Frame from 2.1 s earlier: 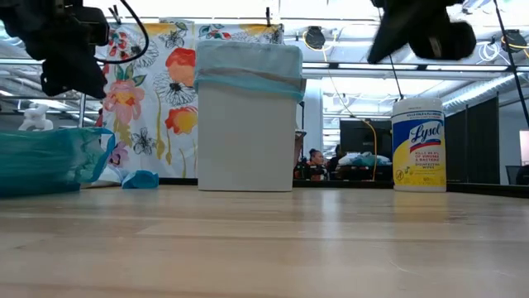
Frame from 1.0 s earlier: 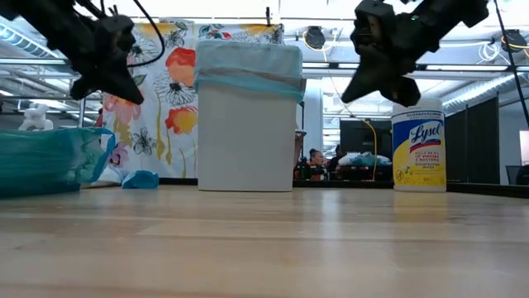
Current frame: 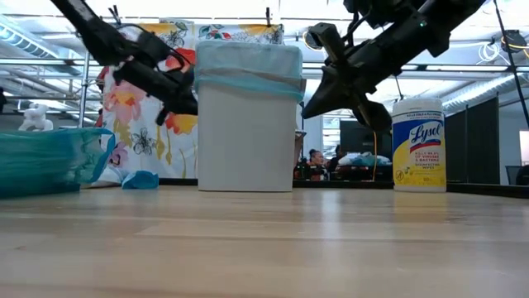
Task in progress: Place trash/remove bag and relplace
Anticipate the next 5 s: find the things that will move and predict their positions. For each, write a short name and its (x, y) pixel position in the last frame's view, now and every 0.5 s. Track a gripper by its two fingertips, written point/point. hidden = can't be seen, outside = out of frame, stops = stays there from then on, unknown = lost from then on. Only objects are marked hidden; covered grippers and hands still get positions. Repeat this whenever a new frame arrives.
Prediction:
white trash bin: (246, 117) (270, 112) (285, 105) (300, 98) stops
light blue bin liner bag: (249, 81) (273, 74) (288, 61) (302, 47) (303, 46) stops
robot's left gripper: (205, 113)/(205, 113) (225, 107)/(225, 107) (233, 77)/(233, 77) (241, 31)/(241, 31) (238, 20)/(238, 20) (205, 57)/(205, 57) (189, 74)/(189, 74) stops
robot's right gripper: (302, 115)/(302, 115) (320, 111)/(320, 111) (363, 85)/(363, 85) (400, 71)/(400, 71) (403, 69)/(403, 69) (419, 69)/(419, 69) (403, 42)/(403, 42) (379, 50)/(385, 58) (365, 45)/(373, 58) (361, 43)/(369, 55) (363, 57)/(364, 57)

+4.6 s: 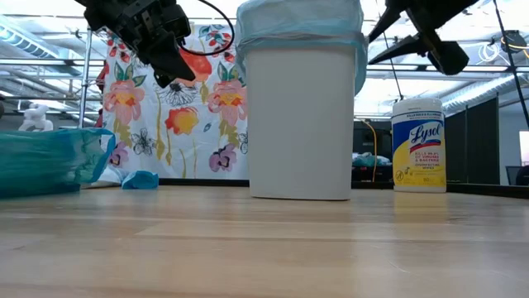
white trash bin: (301, 98) (302, 97) (309, 95) (329, 91) (325, 96) (323, 99) stops
light blue bin liner bag: (303, 46) (306, 43) (312, 37) (326, 28) (323, 36) (321, 43) stops
robot's right gripper: (359, 49)/(368, 61) (365, 43)/(365, 44) outside outside (362, 16)/(362, 16) (355, 16)/(358, 20) (384, 9)/(389, 18) (389, 9)/(395, 18) (383, 20)/(389, 28) (380, 32)/(381, 33) (391, 1)/(391, 1)

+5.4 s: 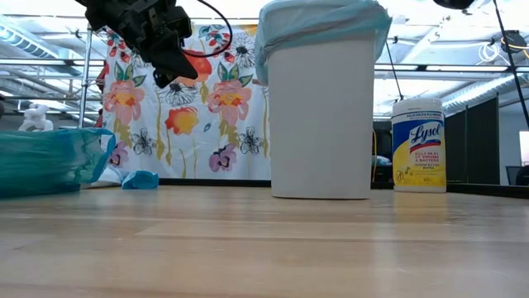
robot's right gripper: outside outside (398, 7)/(399, 8) (391, 4)/(396, 12) (384, 8)/(390, 16) (388, 14)/(395, 22) (396, 22)/(403, 30) (394, 20)/(401, 28) (394, 22)/(415, 41) (380, 5)/(398, 28) (383, 14)/(391, 24)

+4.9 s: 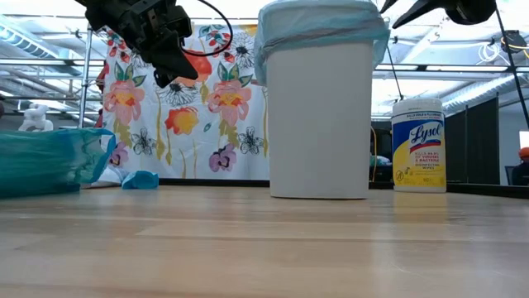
light blue bin liner bag: (319, 45) (319, 45) (320, 43) (310, 36) (299, 31) (295, 29) stops
robot's left gripper: (194, 76)/(194, 76) (194, 76)/(194, 76) (194, 76)/(194, 76) (195, 75)/(195, 75) (199, 72)/(199, 72) (199, 72)/(199, 72) (199, 72)/(199, 72) (214, 56)/(214, 54) (231, 28)/(232, 16) outside outside
robot's right gripper: (382, 13)/(393, 26) (385, 22)/(386, 22) (388, 16)/(388, 16) outside outside outside outside outside outside outside outside

